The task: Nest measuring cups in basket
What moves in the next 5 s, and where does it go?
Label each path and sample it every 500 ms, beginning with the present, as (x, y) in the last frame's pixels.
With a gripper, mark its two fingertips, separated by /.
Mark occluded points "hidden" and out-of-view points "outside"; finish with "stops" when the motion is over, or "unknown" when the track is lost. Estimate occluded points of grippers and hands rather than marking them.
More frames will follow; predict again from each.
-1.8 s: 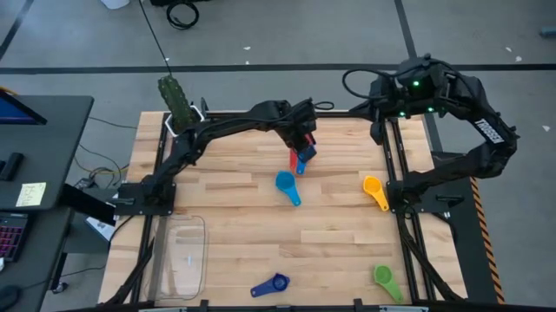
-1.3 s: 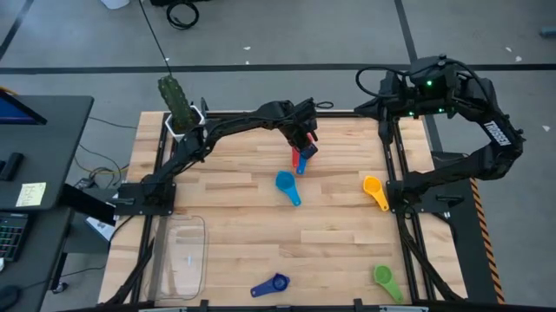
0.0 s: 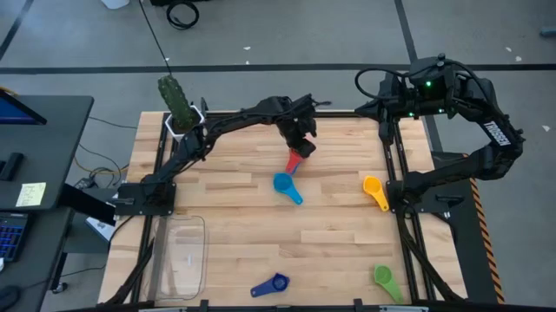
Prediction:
light blue measuring cup: (287, 186) (287, 186) (287, 186) (287, 186) (287, 186) (287, 186) (288, 186) (287, 186) (287, 180) (290, 170) (296, 159)
robot's left gripper: (305, 153)/(308, 157) (300, 140)/(302, 143) (271, 130)/(273, 135) (243, 120)/(246, 126) (224, 112)/(227, 119) (220, 110)/(223, 117) (220, 110)/(223, 117) (220, 110)/(223, 117) (220, 107)/(222, 115) (218, 102)/(220, 111) (218, 102)/(220, 111)
robot's right gripper: (355, 113)/(355, 113) (354, 126)/(354, 124) (345, 136)/(345, 130) (317, 153)/(316, 147) (287, 171)/(287, 166) (285, 189)/(285, 184) (284, 196)/(284, 191) (279, 196)/(279, 195) (274, 193)/(274, 193) (281, 162)/(281, 161) (292, 141)/(293, 141)

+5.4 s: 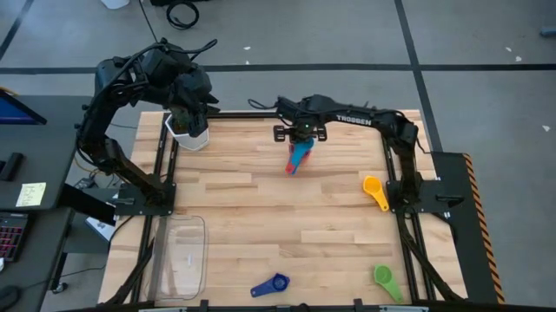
robot's right gripper: (294, 143)/(295, 143) (294, 143)/(294, 143) (291, 151)/(292, 151) (282, 147)/(287, 147) (260, 132)/(264, 129) (312, 163)/(313, 157) (353, 170)/(352, 165) (363, 187)/(362, 182) (348, 186)/(352, 182) (364, 193)/(368, 189) (365, 193)/(369, 190)

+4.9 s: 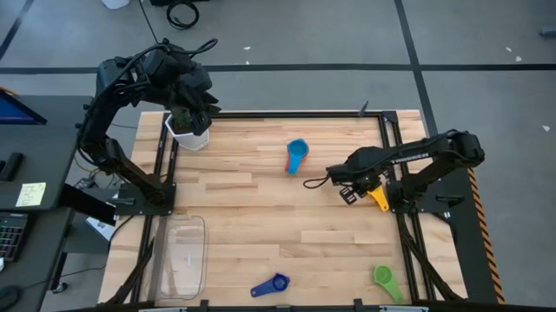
yellow measuring cup: (375, 191) (376, 191) (375, 191) (370, 191) (353, 174) (324, 159) (311, 153) (300, 149) stops
robot's left gripper: (218, 102)/(221, 110) (218, 102)/(221, 110) (218, 102)/(221, 110) (218, 102)/(221, 110) (204, 81)/(209, 90) stops
robot's right gripper: (365, 194)/(369, 190) (367, 194)/(371, 191) (366, 192)/(370, 190) (363, 191)/(364, 191) (342, 170)/(343, 170) (318, 148)/(319, 148) (288, 137)/(289, 137) (292, 144)/(292, 144) (292, 146)/(292, 145) (283, 144)/(288, 144) (286, 146)/(290, 146)

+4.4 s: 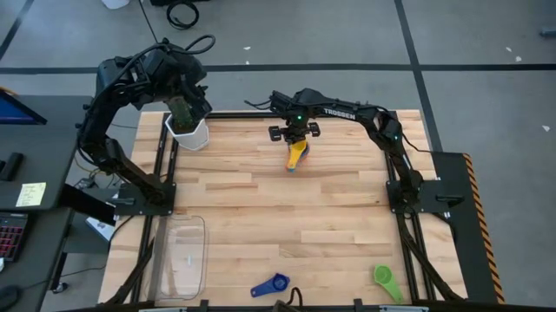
robot's left gripper: (201, 79)/(207, 88) (201, 79)/(207, 88) (201, 79)/(207, 88) (201, 79)/(207, 88) (213, 94)/(217, 103) stops
robot's right gripper: (288, 145)/(291, 145) (282, 146)/(288, 145) (294, 146)/(295, 145) (292, 133)/(292, 133) (315, 162)/(315, 161) (332, 214)/(332, 210) (360, 252)/(360, 247) (382, 259)/(383, 254) (383, 272)/(384, 267) (385, 271)/(386, 266) (380, 270)/(381, 267)

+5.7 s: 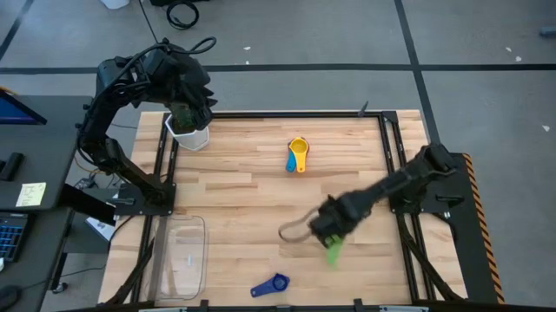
green measuring cup: (334, 246) (305, 191) (299, 157) (306, 150) (304, 152) (300, 149) (300, 150) (301, 148) (304, 152) stops
robot's right gripper: (343, 233)/(344, 233) (313, 171)/(314, 171) (308, 143)/(308, 143) (308, 141)/(308, 141) (306, 145)/(306, 144) (302, 141)/(303, 140) (300, 146)/(301, 145) (300, 144)/(303, 139) (303, 146)/(305, 142) (305, 147)/(305, 147) (308, 146)/(309, 144)

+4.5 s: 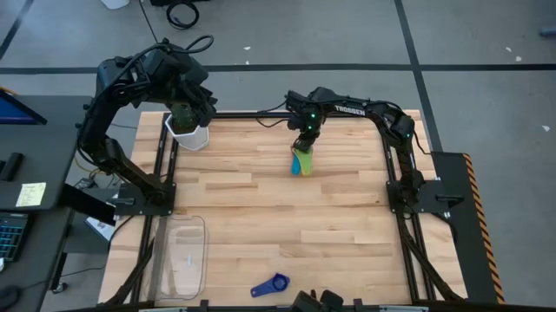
robot's left gripper: (212, 94)/(217, 101) (212, 94)/(217, 101) (212, 94)/(217, 101) (212, 95)/(217, 101) (224, 127)/(227, 132) (249, 144)/(249, 144) (272, 153)/(272, 154) (289, 173)/(289, 173) (294, 173)/(294, 173) stops
robot's right gripper: (305, 147)/(305, 147) (308, 146)/(309, 144) (310, 147)/(312, 143) (310, 132)/(311, 128) (312, 132)/(312, 131) (328, 123)/(328, 123) (341, 143)/(341, 143) (334, 153)/(334, 153) (330, 157)/(330, 157) (322, 162)/(322, 162) (318, 164)/(318, 164)

